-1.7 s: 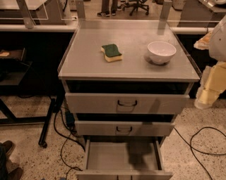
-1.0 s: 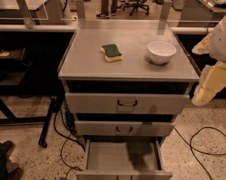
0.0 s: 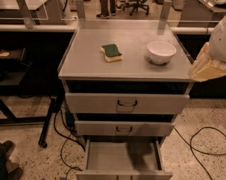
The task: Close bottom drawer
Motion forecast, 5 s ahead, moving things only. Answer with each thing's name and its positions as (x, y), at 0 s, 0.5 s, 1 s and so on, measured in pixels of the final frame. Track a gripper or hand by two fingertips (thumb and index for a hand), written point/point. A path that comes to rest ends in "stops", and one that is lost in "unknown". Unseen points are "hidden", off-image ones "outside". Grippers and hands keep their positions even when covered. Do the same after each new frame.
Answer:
robot gripper with yellow fingers: (192, 78)/(190, 73) (191, 83)/(189, 79) (187, 104)/(185, 100) (180, 132)/(178, 127) (177, 144)/(175, 140) (168, 160)/(165, 154) (160, 172)/(158, 166) (156, 179)/(155, 175) outside outside outside
human hand: outside outside outside outside outside (0, 142)/(2, 146) outside outside (1, 147)/(7, 151) outside outside

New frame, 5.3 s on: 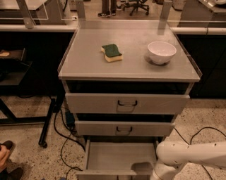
grey drawer with dark handle: (124, 159) (124, 159) (124, 159) (124, 159) (124, 159) (124, 159) (124, 159) (124, 159) (124, 158) (124, 156) (124, 155)
robot gripper with yellow fingers: outside outside outside outside (149, 179)/(147, 179) (148, 179)/(146, 179) (148, 179)/(147, 179) (147, 179)/(146, 178) (147, 178)/(146, 175) (147, 176)/(146, 172) (147, 174)/(146, 170)
human hand: (2, 146)/(9, 151) (2, 149)/(9, 154) (2, 152)/(9, 158) (2, 154)/(9, 160) outside (1, 164)/(7, 171) outside outside (1, 167)/(6, 172) (1, 165)/(7, 171) outside

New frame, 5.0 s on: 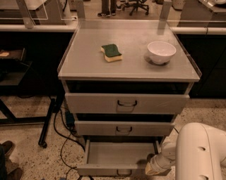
grey drawer with dark handle: (124, 155) (123, 153) (123, 149) (123, 145) (123, 145) (123, 144) (123, 141) (123, 139) (123, 137) (123, 135) (123, 135)
robot gripper with yellow fingers: (147, 174)/(146, 170) (145, 173)/(145, 169) (144, 168)/(144, 164) (144, 163)/(144, 160) (144, 164)/(144, 160) (145, 163)/(144, 160) (146, 161)/(146, 157) (147, 158)/(147, 155) (151, 154)/(151, 151) (154, 151)/(154, 148) (153, 152)/(153, 148)
human hand: outside (1, 154)/(5, 164) (1, 160)/(5, 169) outside outside outside outside outside outside outside outside

